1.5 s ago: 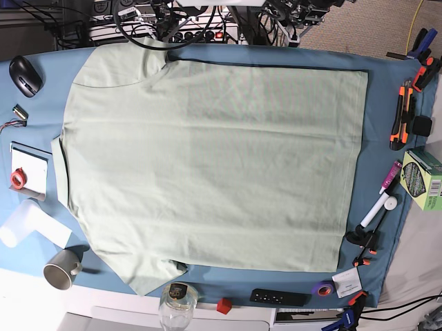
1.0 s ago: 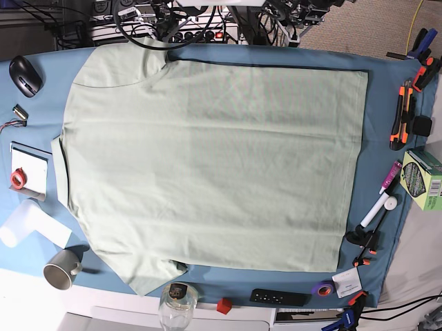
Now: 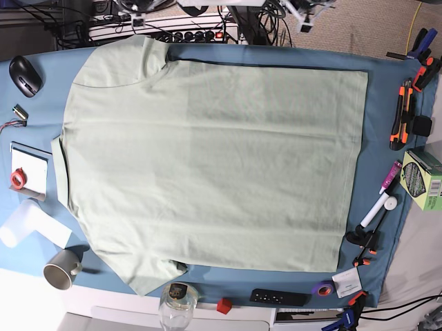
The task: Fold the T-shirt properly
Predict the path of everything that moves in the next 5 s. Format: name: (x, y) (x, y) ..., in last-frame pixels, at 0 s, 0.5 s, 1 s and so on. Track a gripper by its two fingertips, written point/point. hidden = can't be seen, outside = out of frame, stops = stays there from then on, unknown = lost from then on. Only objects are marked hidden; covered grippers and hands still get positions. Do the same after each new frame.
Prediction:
robot's left gripper: (292, 13)/(291, 13) (328, 5)/(327, 4) (301, 7)/(301, 7) (301, 20)/(300, 20) (301, 32)/(301, 32) (302, 37)/(302, 37) (306, 44)/(299, 38) (306, 45)/(299, 39) (306, 49)/(299, 44) (311, 60)/(304, 55) (354, 93)/(342, 88)
robot's right gripper: (140, 6)/(140, 6) outside (110, 19)/(109, 19) (102, 70)/(102, 69) (81, 51)/(78, 47) (83, 57)/(78, 50) (82, 67)/(77, 60) (99, 78)/(94, 72) (112, 74)/(106, 69) (113, 63)/(110, 61) (112, 60)/(112, 60)

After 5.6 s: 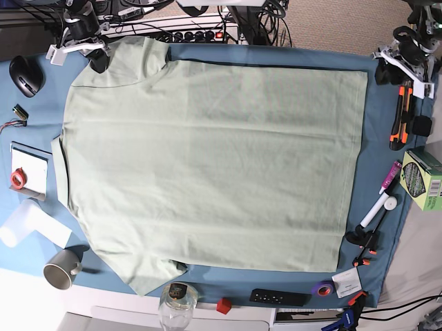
pale green T-shirt: (206, 164) (206, 164) (206, 164) (206, 164) (206, 164) (206, 161) (203, 152) (200, 143) (197, 138) (196, 134) (196, 130)
robot's left gripper: (393, 87)/(380, 87) (389, 87)/(378, 88) (364, 85)/(354, 84) (354, 89)/(349, 88) (355, 90)/(354, 90) (350, 75)/(349, 75) (344, 56)/(343, 56) (335, 43)/(334, 43) (331, 35)/(330, 34) (336, 30)/(335, 30) (335, 27)/(334, 27)
robot's right gripper: (112, 60)/(111, 60) (112, 60)/(111, 60) (112, 60)/(111, 60) (112, 61)/(111, 60) (114, 62)/(114, 61) (114, 57)/(114, 57) (105, 35)/(104, 35) (93, 35)/(93, 35) (95, 23)/(94, 23) (91, 21)/(91, 21) (92, 15)/(91, 15)

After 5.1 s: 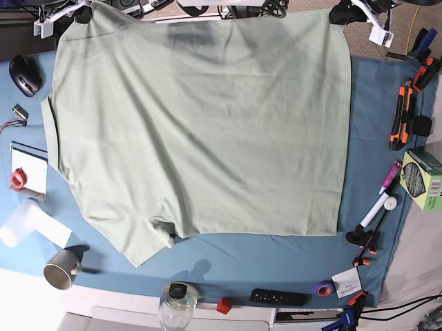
pale green T-shirt: (195, 129) (195, 131) (195, 134) (195, 138) (195, 147) (195, 156) (195, 159) stops
robot's left gripper: (335, 25)/(334, 25) (333, 31)/(332, 31) (332, 55)/(331, 55) (320, 99)/(319, 99) (321, 126)/(319, 126) (332, 136)/(330, 136) (333, 136)/(332, 136) (333, 136)/(332, 136) (335, 136)/(334, 136) (337, 137)/(336, 137) (349, 140)/(331, 136)
robot's right gripper: (92, 13)/(91, 13) (97, 17)/(97, 17) (104, 46)/(104, 46) (103, 89)/(102, 89) (102, 117)/(101, 117) (85, 123)/(84, 123) (87, 130)/(86, 130) (95, 140)/(94, 139) (93, 141)/(92, 141) (93, 141)/(92, 141) (91, 143)/(75, 139)

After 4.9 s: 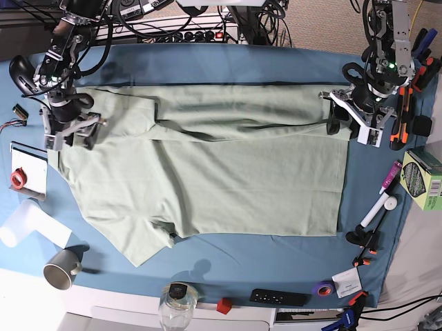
robot's left gripper: (348, 140)/(330, 136) (372, 141)/(354, 139) (377, 141)/(358, 139) (394, 147)/(375, 144) (404, 149)/(385, 147) (402, 149)/(383, 147) (402, 148)/(383, 146) (389, 124)/(373, 124) (368, 104)/(356, 104) (347, 104)/(337, 104) (344, 101)/(343, 101)
robot's right gripper: (95, 141)/(78, 138) (70, 139)/(55, 132) (49, 122)/(40, 112) (66, 107)/(59, 96) (67, 98)/(61, 87) (68, 105)/(62, 93) (77, 108)/(76, 107) (77, 107)/(76, 106) (77, 107)/(76, 106) (77, 107)/(77, 106) (79, 101)/(78, 100)

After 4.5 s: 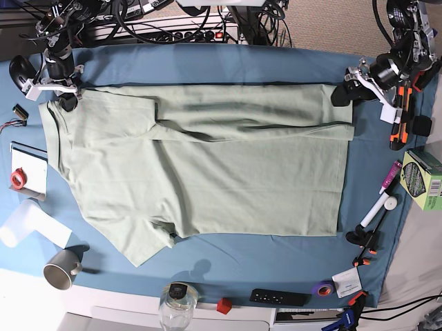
pale green T-shirt: (195, 161) (197, 156) (199, 147) (200, 136) stops
robot's left gripper: (347, 104)/(337, 104) (344, 101)/(343, 101) (359, 87)/(358, 87) (365, 80)/(364, 80) (369, 81)/(359, 81) (377, 83)/(366, 82) (394, 103)/(380, 101) (403, 143)/(388, 140) (364, 179)/(350, 177) (373, 205)/(362, 209) (355, 202)/(345, 208)
robot's right gripper: (77, 107)/(77, 106) (79, 101)/(78, 100) (71, 84)/(70, 84) (72, 73)/(71, 72) (74, 70)/(68, 67) (74, 69)/(60, 62) (32, 69)/(15, 63) (44, 115)/(26, 110) (124, 147)/(107, 145) (140, 187)/(124, 183) (139, 187)/(124, 182)

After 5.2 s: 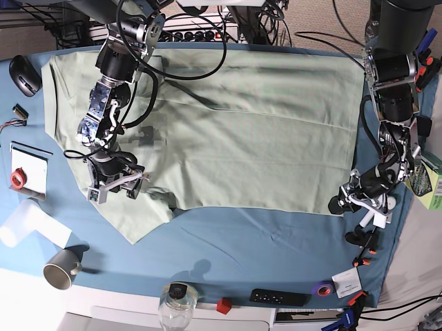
pale green T-shirt: (201, 133) (201, 133) (201, 133) (201, 133) (201, 133) (203, 133) (203, 131) (202, 124) (202, 115) (203, 107) (203, 103)
robot's left gripper: (343, 204)/(334, 209) (335, 202)/(334, 202) (331, 201)/(331, 201) (330, 201)/(329, 201) (330, 200)/(329, 201) (327, 201)/(326, 202) (327, 199)/(326, 199) (334, 188)/(333, 188) (343, 170)/(343, 170) (361, 167)/(360, 167) (361, 155)/(361, 155)
robot's right gripper: (139, 187)/(123, 182) (109, 183)/(93, 180) (85, 205)/(70, 200) (110, 204)/(96, 198) (115, 203)/(112, 202) (124, 198)/(123, 198) (112, 183)/(111, 183) (110, 167)/(109, 167) (93, 144)/(92, 144) (71, 136)/(70, 136) (76, 118)/(75, 118)

